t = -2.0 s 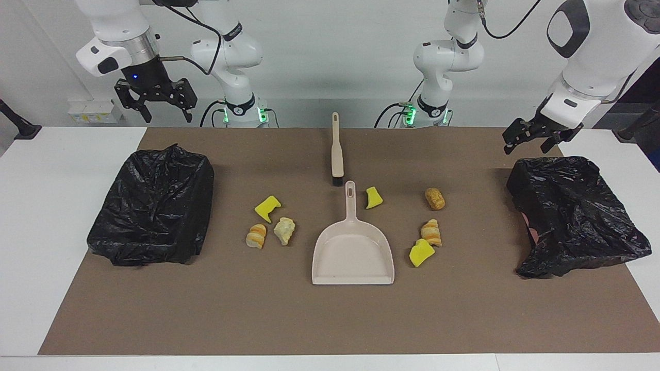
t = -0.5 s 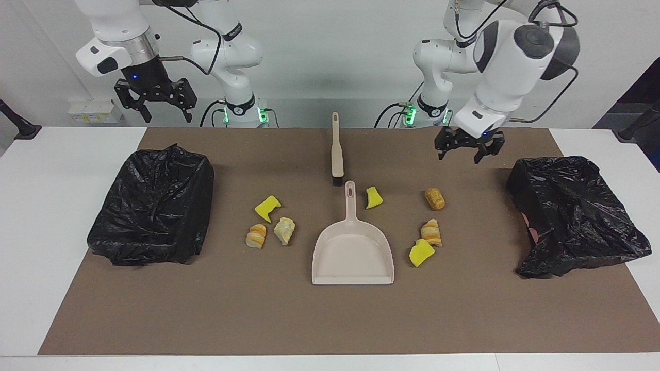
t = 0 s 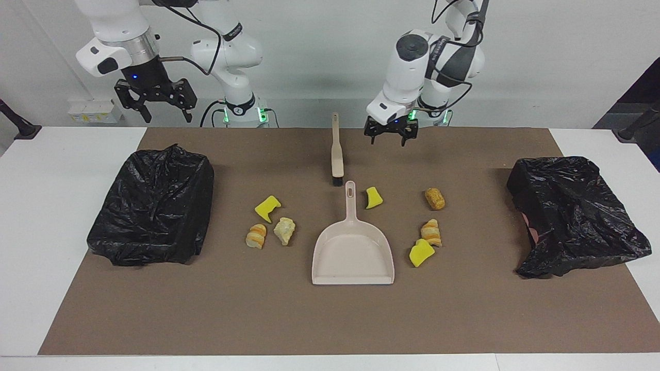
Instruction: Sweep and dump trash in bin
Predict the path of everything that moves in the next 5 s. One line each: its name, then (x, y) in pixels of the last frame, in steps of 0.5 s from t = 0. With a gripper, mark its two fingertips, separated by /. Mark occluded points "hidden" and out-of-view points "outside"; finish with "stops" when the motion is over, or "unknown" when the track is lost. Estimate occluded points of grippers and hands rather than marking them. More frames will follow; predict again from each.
beige hand brush: (336, 154) (336, 154) (337, 153) (345, 149) (382, 143) (429, 160) (474, 178) (499, 181) stops
beige dustpan: (353, 246) (353, 246) (353, 246) (353, 246) (353, 246) (353, 246) (353, 246) (353, 246) (352, 248) (342, 235) (324, 202)
robot's left gripper: (374, 143)/(402, 145) (327, 137)/(351, 139) (326, 139)/(344, 140) (340, 130)/(347, 130) (374, 119)/(382, 119) (417, 137)/(424, 135) (456, 159)/(463, 157) (480, 163)/(487, 161) stops
robot's right gripper: (151, 121)/(188, 121) (150, 121)/(188, 121) (155, 125)/(192, 124) (156, 125)/(193, 124) (182, 131)/(219, 131) (274, 173)/(306, 175) (330, 191)/(359, 191) (333, 199)/(360, 198) (343, 200)/(353, 200) (319, 206)/(329, 203) (273, 169)/(280, 162)

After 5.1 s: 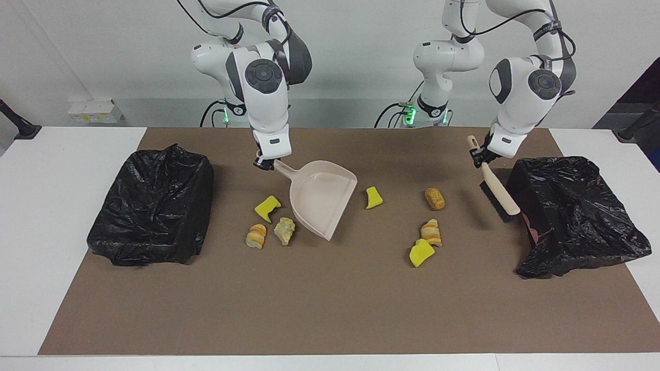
beige hand brush: (496, 183) (481, 201) (447, 215) (405, 200) (374, 183) (378, 176) (392, 164) (383, 149) (375, 155) (361, 158) (369, 158)
beige dustpan: (320, 194) (330, 188) (340, 193) (340, 194) (340, 194) (340, 193) (338, 190) stops
small yellow sponge piece: (373, 197) (373, 197) (374, 197) (372, 195) (341, 179) (341, 181) (337, 178) (331, 174) (332, 173) (330, 175) (333, 182)
brown bread roll: (434, 198) (434, 198) (430, 198) (400, 183) (379, 171) (378, 171) (377, 170) (377, 170) (372, 170) (345, 172) (337, 173)
striped croissant: (431, 232) (431, 232) (431, 232) (388, 214) (346, 192) (342, 195) (340, 193) (337, 188) (337, 187) (333, 190) (332, 195)
yellow and green sponge piece: (421, 253) (421, 253) (421, 253) (409, 251) stops
robot's left gripper: (477, 166)/(484, 164) (463, 183)/(470, 181) (439, 196)/(447, 196) (409, 182)/(415, 184) (376, 162)/(381, 165) (379, 157)/(386, 158) (383, 146)/(389, 144) (359, 136)/(364, 132) (356, 144)/(361, 141) (351, 141)/(358, 142) (359, 136)/(366, 137)
robot's right gripper: (271, 169)/(276, 161) (286, 170)/(290, 162) (297, 175)/(301, 168) (298, 175)/(302, 168) (298, 175)/(302, 168) (298, 175)/(302, 168) (295, 178)/(297, 170) stops

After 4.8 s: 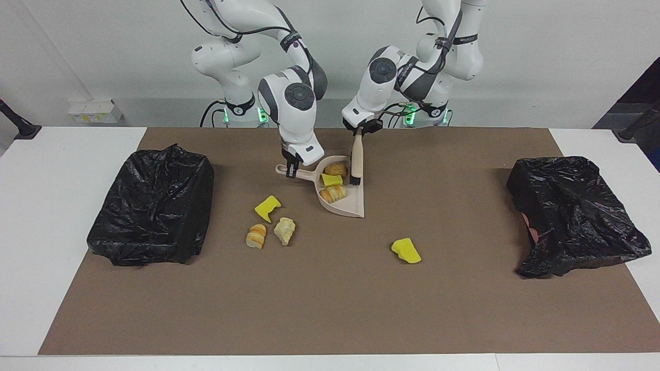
beige hand brush: (357, 154) (396, 169) (433, 192) (446, 226) (408, 218) (384, 202) (382, 188) (387, 177) (401, 170) (415, 169) (407, 176)
beige dustpan: (335, 184) (336, 194) (349, 208) (357, 215) (358, 216) (358, 216) (358, 216) (356, 216) (354, 217) (350, 217) (349, 207)
small yellow sponge piece: (332, 179) (334, 187) (346, 201) (352, 206) (354, 207) (353, 207) (352, 206) (352, 207) (351, 208) (347, 208) (347, 199)
brown bread roll: (336, 170) (340, 178) (353, 192) (361, 199) (363, 200) (363, 200) (362, 200) (362, 200) (360, 201) (356, 201) (354, 190)
striped croissant: (333, 193) (331, 201) (341, 214) (346, 220) (346, 222) (346, 222) (346, 222) (346, 221) (343, 221) (339, 222) (343, 214)
yellow and green sponge piece: (406, 250) (406, 250) (406, 250) (406, 250) (390, 242) (377, 236) (367, 227) (374, 221) (385, 220) (379, 218) (379, 204)
robot's left gripper: (354, 135)/(360, 136) (386, 147)/(393, 146) (423, 170)/(431, 170) (442, 204)/(449, 205) (410, 197)/(417, 200) (397, 184)/(403, 187) (399, 170)/(405, 174) (393, 162)/(400, 166) (401, 145)/(409, 147) (406, 146)/(413, 146) (398, 155)/(405, 154)
robot's right gripper: (292, 178)/(293, 170) (293, 177)/(296, 170) (304, 186)/(308, 179) (312, 190)/(317, 183) (313, 189)/(319, 182) (313, 189)/(318, 182) (313, 189)/(318, 182) (313, 189)/(318, 182) (312, 188)/(317, 182) (307, 190)/(312, 184) (305, 188)/(309, 181)

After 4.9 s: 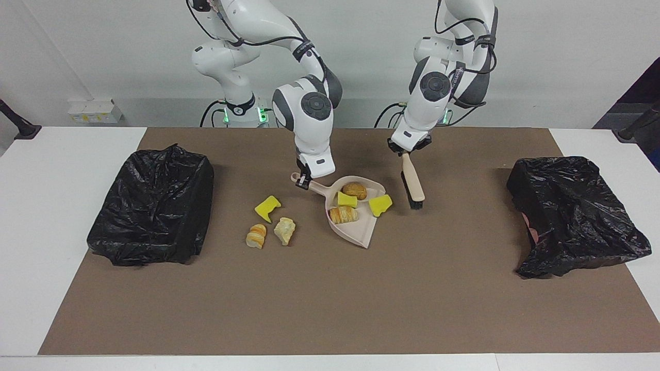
beige hand brush: (410, 176) (390, 172) (368, 162) (389, 173) (374, 171) (373, 173) (380, 167) (380, 156) (365, 156) (358, 160) (355, 161)
beige dustpan: (350, 208) (349, 204) (349, 204) (349, 204) (349, 204) (349, 204) (346, 204) (308, 202) (235, 198) (152, 190) (131, 181)
small yellow sponge piece: (348, 200) (347, 196) (346, 196) (346, 196) (343, 197) (342, 197) (340, 198) (301, 195) (230, 191) (147, 182) (134, 175)
brown bread roll: (355, 191) (353, 187) (353, 187) (353, 187) (349, 187) (349, 188) (346, 188) (309, 186) (243, 181) (162, 174) (149, 164)
striped croissant: (343, 214) (343, 211) (343, 211) (343, 211) (343, 211) (343, 211) (340, 212) (298, 211) (222, 208) (137, 199) (132, 191)
yellow and green sponge piece: (379, 205) (376, 201) (378, 200) (378, 200) (360, 199) (358, 200) (363, 203) (328, 202) (257, 200) (174, 193) (164, 183)
robot's left gripper: (400, 155)/(407, 154) (383, 152)/(390, 152) (365, 142)/(372, 143) (386, 153)/(393, 153) (373, 152)/(380, 153) (372, 154)/(379, 155) (377, 146)/(384, 147) (371, 135)/(377, 135) (355, 140)/(362, 139) (349, 143)/(355, 143) (349, 151)/(366, 149)
robot's right gripper: (305, 189)/(309, 182) (304, 187)/(308, 180) (304, 187)/(308, 179) (304, 187)/(308, 179) (304, 187)/(308, 179) (304, 187)/(308, 179) (303, 187)/(307, 180) (262, 182)/(267, 174) (182, 170)/(190, 162) (93, 158)/(103, 151) (58, 150)/(66, 142)

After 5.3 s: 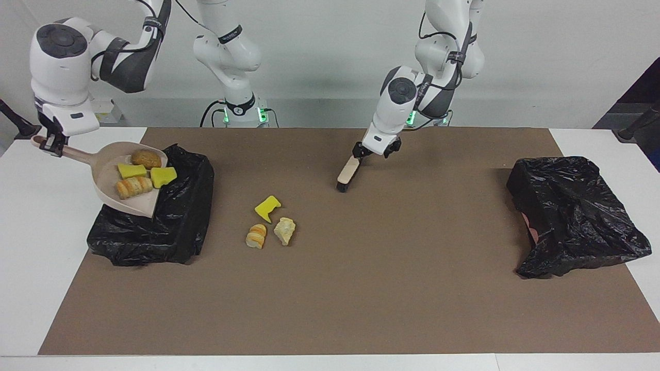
beige dustpan: (123, 176) (111, 173) (109, 171) (113, 167) (152, 163) (232, 187) (285, 220) (333, 250) (363, 259) (370, 260) (369, 261)
small yellow sponge piece: (132, 171) (131, 174) (139, 179) (146, 184) (138, 189) stops
brown bread roll: (146, 159) (163, 167) (165, 170) (165, 171) hidden (165, 171) stops
striped croissant: (134, 187) (159, 193) stops
robot's left gripper: (362, 163)/(386, 158) (403, 182)/(428, 179) (463, 185)/(490, 183) (492, 163)/(524, 163) (498, 151)/(531, 151) (499, 146)/(533, 147) (502, 140)/(536, 143) stops
robot's right gripper: (56, 155)/(61, 146) (48, 159)/(50, 149) (40, 153)/(41, 143) (57, 136)/(60, 126) (98, 121)/(106, 114) (187, 140)/(197, 136) (268, 163)/(279, 162) (329, 200)/(339, 201) (362, 211)/(372, 212) (359, 209)/(379, 209) (345, 172)/(374, 173)

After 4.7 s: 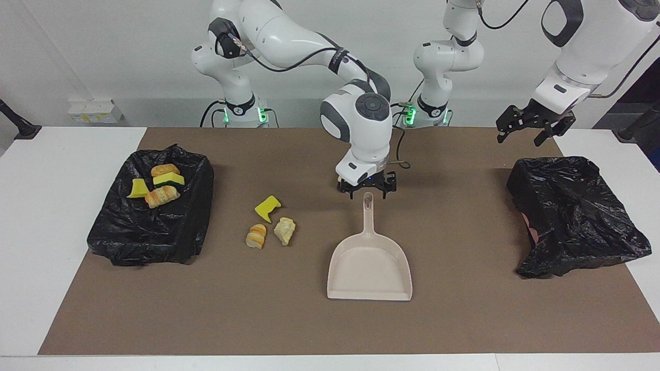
beige hand brush: (354, 161) (354, 161) (354, 161) (354, 161) (354, 161) (356, 159) (343, 160) (305, 168) (254, 187) (241, 204) (275, 204)
beige dustpan: (369, 261) (369, 261) (369, 261) (369, 261) (369, 261) (369, 261) (368, 260) (375, 257) (385, 247) (376, 229) (356, 213)
curved yellow sponge piece: (267, 207) (267, 207) (267, 207) (267, 207) (267, 207) (267, 207) (267, 207) (267, 207) (267, 207) (270, 207) (290, 202)
small striped bread piece: (256, 236) (256, 236) (256, 236) (256, 236) (256, 236) (256, 236) (256, 236) (256, 236) (256, 236) (262, 236) (286, 232)
pale bread chunk: (285, 230) (285, 230) (285, 230) (285, 230) (285, 230) (285, 230) (285, 230) (285, 230) (285, 230) (286, 230) (301, 225)
robot's left gripper: (502, 140)/(536, 143) (502, 140)/(536, 143) (475, 143)/(510, 149) (414, 170)/(447, 177) (369, 202)/(399, 208) (357, 211)/(386, 217) (364, 214)/(374, 215) (384, 209)/(394, 211) (413, 198)/(422, 204) (421, 198)/(428, 206) (394, 190)/(396, 198)
robot's right gripper: (353, 198)/(382, 198) (348, 155)/(377, 156) (350, 146)/(374, 150) (350, 139)/(374, 143) (355, 141)/(375, 144) (360, 145)/(367, 146) (348, 144)/(355, 144) (309, 140)/(316, 141) (241, 165)/(250, 165) (230, 180)/(238, 180) (268, 183)/(275, 182)

